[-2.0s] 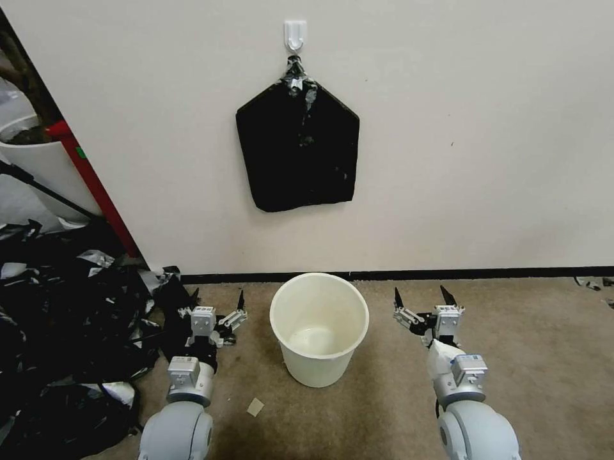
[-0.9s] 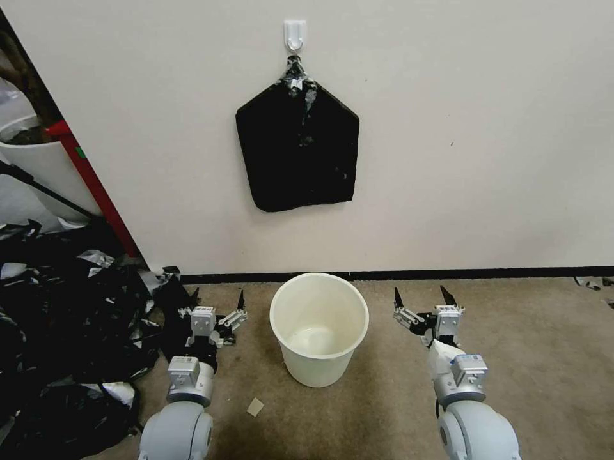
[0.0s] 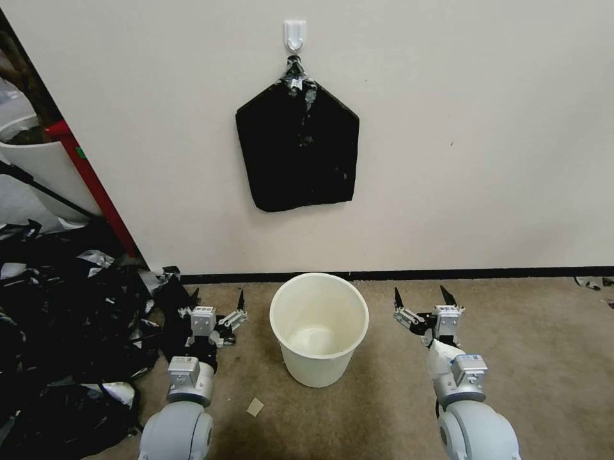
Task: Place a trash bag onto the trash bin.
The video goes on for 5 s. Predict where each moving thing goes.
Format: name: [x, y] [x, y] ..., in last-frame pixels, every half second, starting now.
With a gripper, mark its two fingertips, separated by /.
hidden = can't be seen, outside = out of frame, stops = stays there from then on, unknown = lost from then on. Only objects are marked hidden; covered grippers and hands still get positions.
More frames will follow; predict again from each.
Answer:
robot's left gripper: [199, 291]/[243, 293] [199, 291]/[243, 293] [199, 291]/[243, 293] [199, 291]/[243, 293] [198, 281]/[244, 275] [178, 270]/[230, 270] [165, 269]/[217, 266] [158, 274]/[211, 270] [150, 276]/[203, 271] [154, 279]/[206, 274] [157, 278]/[208, 274]
robot's right gripper: [441, 288]/[396, 290] [441, 288]/[396, 290] [441, 288]/[396, 290] [441, 288]/[396, 290] [485, 277]/[432, 272] [478, 261]/[423, 263] [364, 208]/[333, 204] [309, 113]/[286, 93] [294, 96]/[268, 78] [291, 86]/[264, 71] [291, 68]/[278, 59]

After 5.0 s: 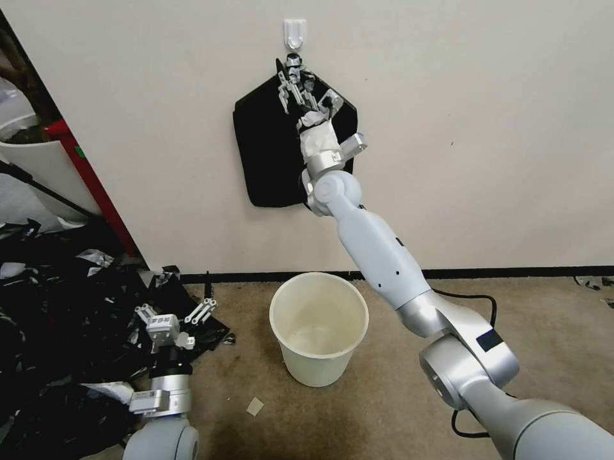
black plastic trash bag: [295, 138] [294, 138] [298, 140] [299, 142] [301, 141] [304, 139] [306, 143] [314, 149] [318, 150] [311, 149] [305, 148]
robot's left gripper: [157, 278]/[208, 274] [161, 281]/[212, 277] [162, 283]/[213, 279] [162, 285]/[213, 281] [161, 287]/[213, 283] [161, 287]/[212, 284] [162, 288]/[213, 284] [161, 284]/[212, 281] [159, 267]/[210, 264] [160, 164]/[215, 176] [188, 106]/[243, 135]
robot's right gripper: [291, 68]/[278, 59] [290, 75]/[288, 73] [289, 71]/[289, 71] [296, 86]/[296, 86] [305, 100]/[305, 100] [313, 130]/[313, 130] [316, 149]/[316, 149] [321, 180]/[321, 180] [317, 214]/[317, 214] [299, 172]/[299, 172] [281, 192]/[281, 193]

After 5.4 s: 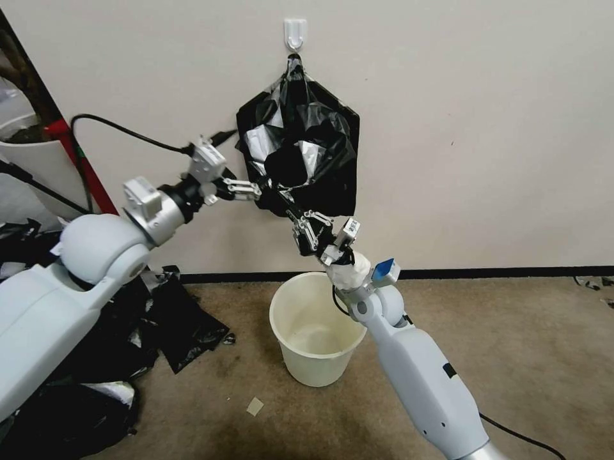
black plastic trash bag: [300, 148] [300, 148] [299, 149] [301, 148] [298, 146] [296, 143] [298, 144] [298, 144] [297, 144] [298, 146] [300, 167]
robot's left gripper: [239, 135]/[277, 172] [249, 132]/[279, 167] [249, 131]/[277, 169] [256, 143]/[269, 159] [257, 145]/[257, 145] [259, 150]/[260, 150] [267, 160]/[267, 160] [268, 159]/[268, 159] [268, 159]/[268, 159] [262, 156]/[262, 156] [256, 178]/[256, 178]
robot's right gripper: [279, 195]/[279, 195] [277, 199]/[277, 199] [273, 201]/[273, 202] [280, 201]/[279, 201] [289, 205]/[289, 205] [334, 182]/[321, 189] [334, 151]/[300, 171] [343, 141]/[310, 173] [335, 155]/[321, 178] [341, 169]/[340, 170] [337, 202]/[336, 203]

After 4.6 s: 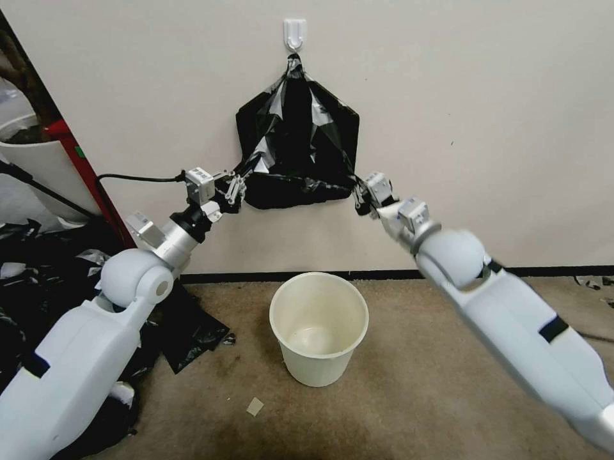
black plastic trash bag: [298, 147] [300, 172] [300, 235] [304, 266] [313, 270] [318, 289] [322, 303] [325, 309] [319, 319] [323, 326] [327, 337]
robot's left gripper: [260, 157]/[260, 157] [254, 190]/[254, 190] [259, 198]/[259, 198] [278, 223]/[278, 223] [294, 249]/[294, 249] [299, 292]/[299, 292] [294, 309]/[294, 309] [287, 321]/[288, 321] [282, 340]/[282, 340] [272, 337]/[272, 337] [279, 343]/[279, 343]
robot's right gripper: [343, 173]/[343, 173] [336, 218]/[336, 218] [331, 228]/[330, 228] [336, 244]/[336, 244] [326, 262]/[326, 262] [337, 287]/[337, 287] [358, 309]/[358, 308] [372, 326]/[372, 326] [368, 346]/[368, 346] [369, 349]/[369, 349] [367, 354]/[367, 354]

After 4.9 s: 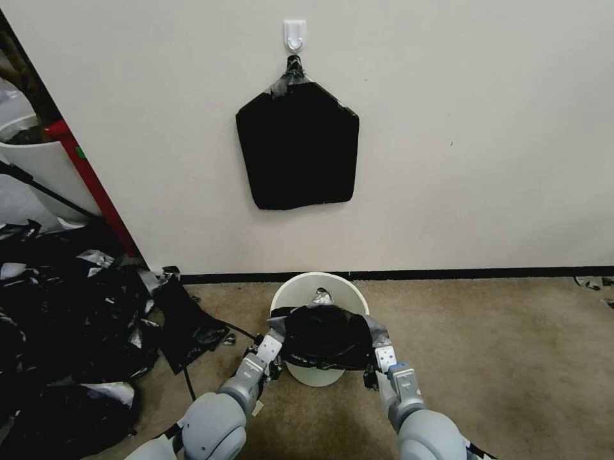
black plastic trash bag: [327, 335] [326, 344] [325, 347] [327, 348] [324, 349] [325, 350] [326, 348] [300, 321] [304, 320] [310, 322] [311, 324]
white trash bin: [319, 329] [319, 329] [319, 329] [319, 329] [319, 329] [319, 329] [319, 327] [315, 310] [330, 316] [337, 319] [338, 321]
robot's left gripper: [279, 342]/[279, 342] [275, 344]/[276, 344] [269, 339]/[275, 343] [250, 339]/[275, 357] [225, 273]/[265, 293] [217, 259]/[259, 273] [215, 259]/[257, 271] [214, 263]/[256, 275] [217, 270]/[258, 281] [210, 275]/[251, 285] [204, 280]/[244, 287]
robot's right gripper: [368, 353]/[368, 353] [369, 350]/[369, 350] [371, 353]/[364, 355] [387, 355]/[357, 365] [379, 288]/[339, 297] [361, 274]/[330, 283] [353, 279]/[336, 287] [355, 284]/[352, 284] [374, 307]/[371, 305] [386, 303]/[374, 294] [332, 299]/[298, 304]

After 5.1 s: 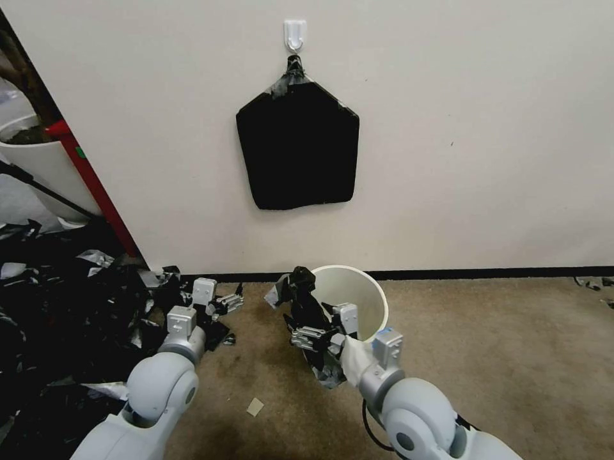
black plastic trash bag: [311, 324] [311, 324] [311, 324] [319, 320] [320, 318] [322, 316] [321, 315] [316, 312] [317, 299] [313, 287] [307, 288]
white trash bin: [339, 321] [339, 321] [339, 321] [339, 321] [339, 321] [339, 321] [337, 322] [330, 325] [319, 321] [306, 309] [301, 306]
robot's left gripper: [202, 279]/[242, 287] [208, 285]/[246, 283] [220, 296]/[256, 293] [267, 314]/[300, 305] [281, 317]/[313, 308] [291, 318]/[322, 312] [300, 324]/[319, 322] [291, 326]/[294, 326] [280, 305]/[281, 305] [269, 280]/[270, 280] [270, 275]/[271, 275]
robot's right gripper: [328, 304]/[291, 312] [319, 311]/[299, 319] [320, 305]/[318, 306] [337, 297]/[337, 297] [344, 292]/[344, 292] [347, 287]/[347, 287] [347, 285]/[347, 285] [348, 282]/[347, 282] [365, 272]/[365, 272] [355, 297]/[354, 297] [343, 310]/[343, 310]

